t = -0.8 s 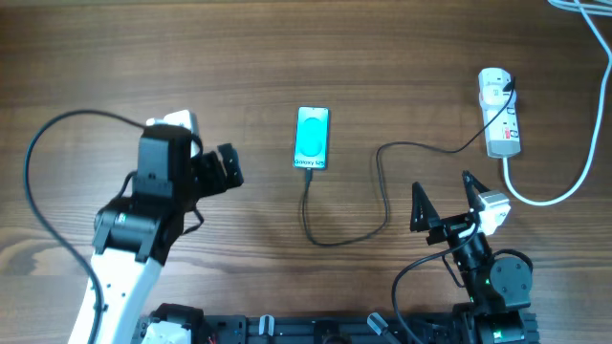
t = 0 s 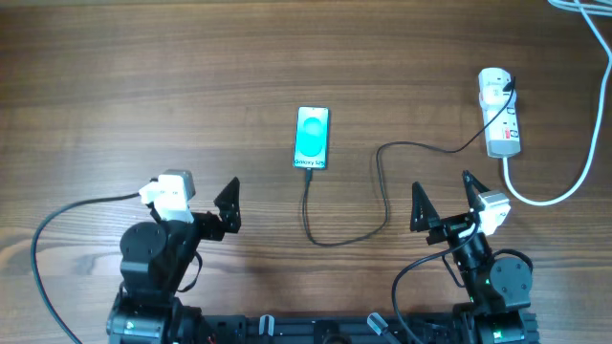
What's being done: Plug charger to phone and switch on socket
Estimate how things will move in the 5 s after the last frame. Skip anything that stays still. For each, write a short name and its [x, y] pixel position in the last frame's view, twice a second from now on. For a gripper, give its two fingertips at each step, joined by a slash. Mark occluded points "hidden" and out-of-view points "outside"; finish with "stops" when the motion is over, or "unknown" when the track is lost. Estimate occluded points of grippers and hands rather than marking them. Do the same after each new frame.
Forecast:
robot's left gripper: [188, 176]/[236, 180] [170, 173]/[219, 178] [166, 181]/[217, 185] [153, 184]/[205, 181] stops
robot's right gripper: [416, 183]/[463, 173] [416, 183]/[463, 173] [416, 183]/[463, 173] [416, 183]/[463, 173] [416, 183]/[463, 173] [426, 180]/[477, 171] [432, 178]/[486, 171] stops

